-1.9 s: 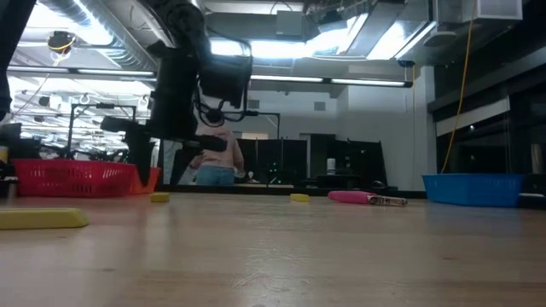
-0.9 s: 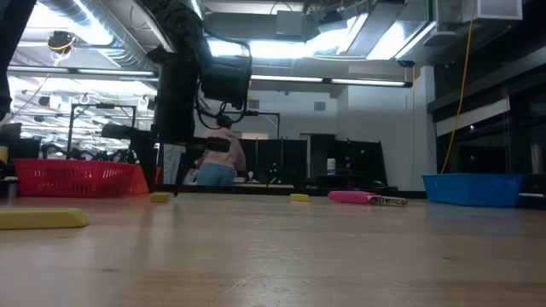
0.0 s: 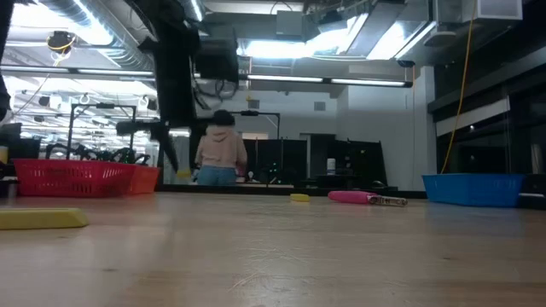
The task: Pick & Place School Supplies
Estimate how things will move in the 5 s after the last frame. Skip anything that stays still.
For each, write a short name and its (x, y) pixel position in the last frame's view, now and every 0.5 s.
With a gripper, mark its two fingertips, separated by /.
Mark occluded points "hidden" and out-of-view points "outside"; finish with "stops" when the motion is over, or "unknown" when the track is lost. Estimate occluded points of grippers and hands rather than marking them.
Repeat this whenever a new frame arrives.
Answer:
yellow eraser: (183, 174) (165, 167) (146, 160) (136, 157) hidden hidden hidden hidden hidden hidden hidden
robot's left gripper: (180, 173)/(190, 172) (151, 146)/(158, 146) (132, 151)/(140, 152) (138, 157)/(149, 158) (201, 154)/(214, 149) (249, 166)/(263, 160) (218, 119)/(232, 115) (220, 92)/(231, 86) (195, 75)/(205, 71) (188, 58)/(197, 53) (183, 51)/(192, 44)
robot's right gripper: outside outside outside outside outside outside outside/(395, 14) (339, 42)/(350, 54) (303, 90)/(314, 98) (288, 134)/(301, 139) (288, 171)/(311, 177)

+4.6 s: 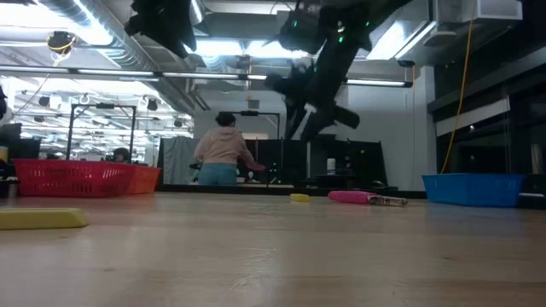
yellow eraser: (299, 197) (299, 197) (299, 197) (305, 195) (305, 195) (296, 173) (270, 83) hidden hidden hidden hidden
robot's left gripper: (186, 58)/(196, 52) (183, 51)/(192, 43) (183, 50)/(193, 42) (182, 46)/(192, 37) (181, 42)/(190, 33) (177, 45)/(186, 36) (177, 40)/(185, 31) outside outside outside outside
robot's right gripper: (287, 143)/(300, 148) (289, 176)/(313, 181) (286, 185)/(305, 190) (291, 197)/(311, 200) (297, 198)/(314, 200) (296, 197)/(299, 198) (262, 59)/(264, 62) outside outside outside outside

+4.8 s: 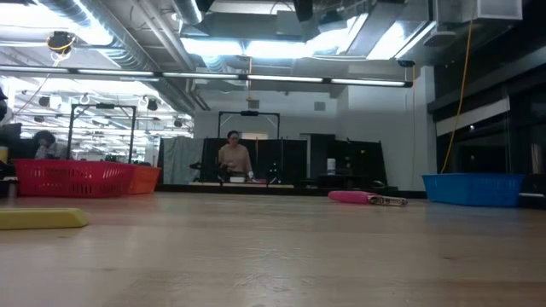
yellow eraser: hidden hidden (155, 75) (130, 124) (128, 151) (126, 157) hidden hidden hidden hidden hidden
yellow eraser: (41, 218) (41, 218) (41, 218) (41, 218) (41, 218) (41, 218) (41, 218) (41, 218) (41, 218) (41, 218) (61, 208)
robot's left gripper: outside outside (152, 68)/(154, 67) (132, 120)/(135, 120) (129, 150)/(131, 150) (122, 155)/(134, 155) (156, 125)/(164, 116) (106, 82)/(99, 67) (73, 142)/(49, 130) (55, 186)/(17, 186) (44, 233)/(14, 243)
robot's right gripper: outside outside outside/(259, 24) outside/(259, 23) outside/(259, 18) outside/(260, 18) outside/(260, 19) outside/(261, 7) outside/(292, 16) (293, 17)/(300, 39) (305, 16)/(311, 39)

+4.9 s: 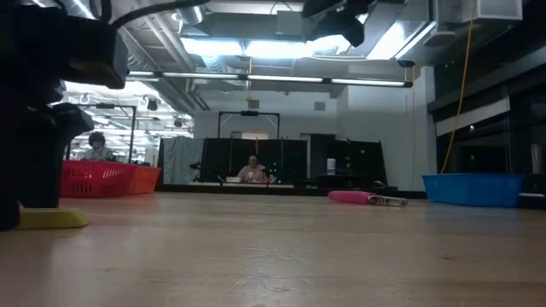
yellow eraser: (41, 218) (142, 168) (185, 135) (142, 127) (124, 147) hidden hidden hidden hidden hidden hidden
robot's left gripper: (47, 223)/(9, 232) (111, 205)/(111, 205) (198, 125)/(203, 123) (143, 126)/(148, 126) (123, 152)/(128, 153) (126, 167)/(131, 169) (123, 166)/(135, 169) (151, 139)/(162, 140) (179, 57)/(187, 49) (180, 38)/(186, 27) (182, 29)/(187, 17)
robot's right gripper: (302, 18)/(309, 40) outside/(313, 24) outside/(309, 4) outside/(310, 2) outside/(310, 4) outside/(311, 6) outside/(312, 8) outside/(320, 20) (308, 82)/(317, 102) (347, 151)/(360, 160) (438, 119)/(439, 137)

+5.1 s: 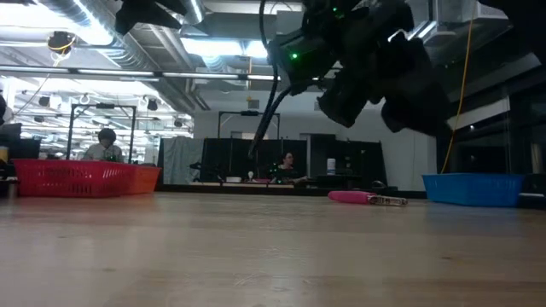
robot's left gripper: (182, 28)/(187, 16) (187, 19)/(191, 5) outside outside outside outside outside outside outside outside outside
robot's right gripper: (450, 119)/(452, 139) (542, 96)/(529, 133) outside outside outside outside/(532, 146) outside outside outside outside outside

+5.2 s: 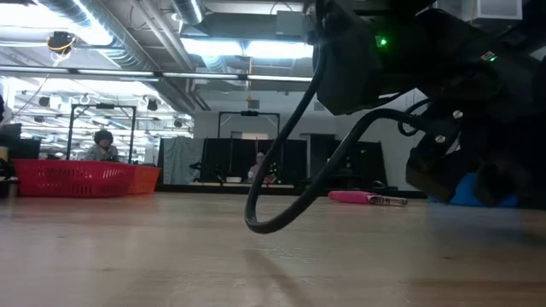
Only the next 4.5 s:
yellow eraser: hidden hidden hidden hidden hidden hidden hidden hidden (471, 191) (294, 133)
robot's right gripper: outside outside (495, 241)/(494, 241) (476, 228)/(466, 224) (518, 222)/(509, 213) outside outside outside (451, 193)/(453, 193) (281, 137)/(288, 141)

